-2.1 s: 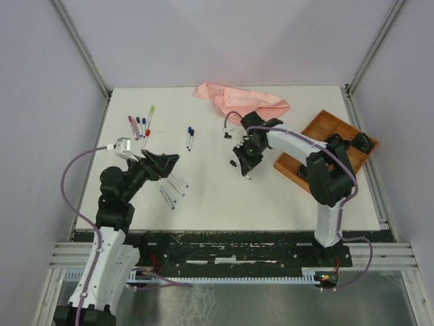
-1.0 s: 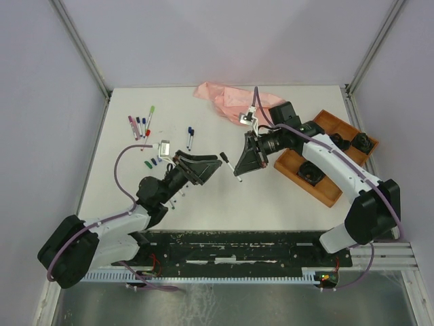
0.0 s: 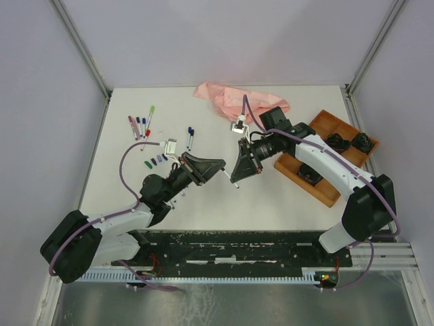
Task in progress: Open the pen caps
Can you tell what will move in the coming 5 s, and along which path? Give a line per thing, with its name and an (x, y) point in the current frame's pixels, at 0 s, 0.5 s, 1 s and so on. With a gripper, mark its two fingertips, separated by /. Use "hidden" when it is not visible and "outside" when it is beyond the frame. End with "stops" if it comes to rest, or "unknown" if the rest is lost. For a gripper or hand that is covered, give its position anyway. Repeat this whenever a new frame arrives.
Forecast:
white pen with black tip: (230, 177) (229, 176) (225, 174) (229, 175) (231, 175) (233, 176) (233, 176) (233, 176) (230, 178) (207, 174) (189, 176)
black pen cap: (222, 168) (221, 166) (196, 139) hidden hidden (172, 154) stops
robot's left gripper: (225, 161)/(225, 161) (224, 160)/(224, 161) (200, 135)/(200, 135) (173, 125)/(173, 124) (168, 154)/(169, 153) (170, 152)/(171, 152) (168, 155)/(172, 153) (167, 154)/(171, 151) (165, 152)/(170, 148) (145, 150)/(161, 147) (131, 155)/(149, 151)
robot's right gripper: (231, 179)/(231, 179) (227, 182)/(227, 179) (221, 178)/(221, 178) (225, 182)/(225, 182) (229, 179)/(229, 179) (230, 180)/(230, 180) (231, 180)/(231, 180) (231, 180)/(231, 180) (229, 181)/(229, 181) (207, 179)/(207, 179) (190, 178)/(191, 177)

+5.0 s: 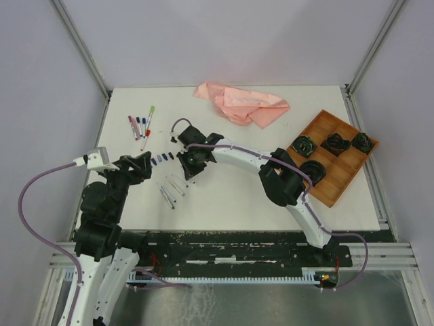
white pen with blue tip: hidden hidden hidden hidden (189, 138) (189, 138) (189, 138) (188, 138) (187, 139) (184, 137) (205, 142)
blue pen cap: hidden hidden hidden hidden (190, 129) (190, 129) hidden hidden hidden hidden (205, 130)
robot's left gripper: (131, 155)/(148, 151) (129, 156)/(146, 151) (128, 156)/(145, 151) (134, 156)/(151, 153) (170, 162)/(180, 156) (180, 138)/(188, 135) (186, 135)/(190, 134) (187, 138)/(190, 138) (187, 140)/(188, 140) (184, 139)/(184, 139) (209, 146)/(209, 146)
robot's right gripper: (188, 177)/(189, 177) (186, 176)/(190, 174) (185, 177)/(189, 175) (194, 165)/(198, 162) (232, 159)/(235, 155) (236, 159)/(238, 155) (237, 158)/(239, 154) (237, 158)/(240, 154) (238, 157)/(240, 154) (237, 160)/(238, 156) (237, 156)/(238, 153)

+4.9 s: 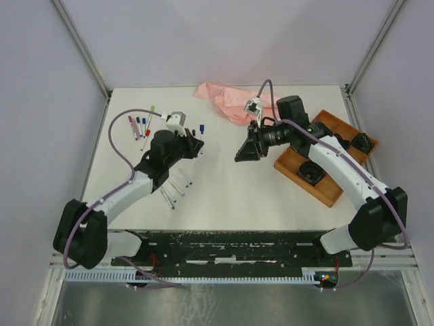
white pen with blue tip: (201, 140) (225, 153) (232, 154) (233, 154) (233, 155) (233, 156) (232, 159) (232, 162) (232, 162) (230, 163) (227, 159)
blue pen cap: (201, 128) (223, 141) (228, 142) (228, 142) (228, 142) (228, 143) (226, 146) (225, 148) (225, 148) hidden hidden
robot's left gripper: (203, 142)/(203, 142) (226, 155)/(226, 155) (233, 156)/(233, 156) (234, 156)/(234, 156) (234, 156)/(234, 156) (227, 156)/(233, 162) (218, 142)/(226, 146) (229, 147)/(231, 148) (230, 147)/(231, 148) (227, 145)/(231, 146) (228, 143)/(228, 144)
robot's right gripper: (235, 158)/(237, 155) (238, 144)/(240, 140) (234, 145)/(233, 139) (227, 152)/(227, 148) (226, 151)/(226, 151) (226, 152)/(226, 152) (225, 157)/(225, 157) (225, 160)/(225, 160) stops

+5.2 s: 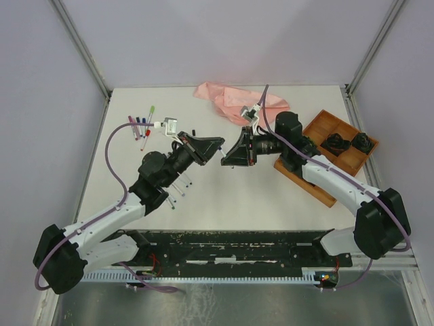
white pen with blue tip: (226, 157) (216, 156) (219, 165) (221, 166) (222, 166) (222, 166) (222, 166) (217, 169) (209, 172) (199, 172) (193, 172)
blue pen cap: hidden (192, 122) (172, 119) (179, 152) hidden (178, 154) stops
robot's left gripper: (222, 137)/(222, 138) (193, 113)/(193, 113) (173, 113)/(173, 112) (179, 148)/(179, 148) (178, 147)/(178, 147) (177, 153)/(179, 152) (175, 153)/(179, 151) (172, 146)/(176, 144) (164, 161)/(170, 158) (150, 161)/(161, 156) (146, 166)/(158, 160)
robot's right gripper: (221, 162)/(221, 161) (213, 159)/(213, 159) (217, 168)/(217, 168) (219, 171)/(219, 171) (220, 170)/(220, 170) (220, 171)/(220, 171) (220, 171)/(220, 171) (221, 169)/(221, 169) (213, 174)/(213, 174) (196, 175)/(197, 175) (194, 174)/(195, 173)

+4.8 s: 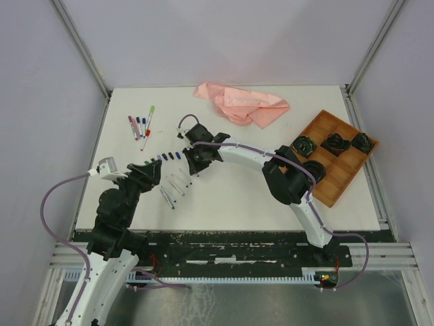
white pen with black tip: hidden hidden hidden (194, 141) (194, 141) (194, 141) (194, 141) (194, 141) (200, 143) (213, 148) (218, 146)
black pen cap: hidden hidden hidden (193, 132) (193, 132) hidden hidden hidden (203, 133) (212, 136) (214, 132)
robot's left gripper: (147, 165)/(159, 160) (146, 166)/(157, 161) (147, 167)/(158, 162) (157, 166)/(169, 160) (174, 156)/(186, 150) (187, 141)/(198, 138) (191, 140)/(194, 140) (193, 142)/(194, 142) (196, 146)/(196, 146) (217, 150)/(218, 150) (219, 144)/(219, 144)
robot's right gripper: (193, 172)/(193, 172) (193, 175)/(196, 173) (192, 174)/(196, 172) (198, 158)/(202, 155) (237, 144)/(240, 141) (246, 151)/(249, 148) (245, 152)/(248, 148) (245, 152)/(248, 148) (242, 155)/(244, 152) (237, 151)/(238, 149) (234, 153)/(234, 150)

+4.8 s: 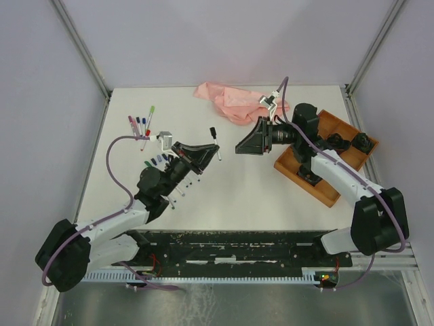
white pen with black tip: (216, 145) (221, 147) (224, 147) (225, 148) (225, 150) (226, 151) (227, 153) (225, 152) (220, 161) (223, 166) (225, 168)
black pen cap: (213, 132) (218, 133) (221, 134) (221, 135) (221, 137) (221, 138) (222, 140) (220, 139) (198, 113) (190, 129) hidden
robot's left gripper: (217, 145)/(217, 145) (224, 146)/(224, 147) (227, 148)/(227, 148) (223, 142)/(230, 146) (217, 131)/(222, 133) (224, 136)/(225, 136) (224, 137)/(225, 138) (225, 138)/(226, 138) (191, 101)/(192, 101) (188, 126)/(189, 125) (185, 149)/(186, 148)
robot's right gripper: (236, 150)/(236, 147) (228, 157)/(227, 152) (224, 162)/(224, 161) (225, 161)/(225, 161) (225, 163)/(225, 163) (226, 164)/(226, 164) (224, 162)/(225, 158) (224, 158)/(224, 158) (216, 164)/(216, 164) (220, 168)/(220, 168) (223, 172)/(223, 172)

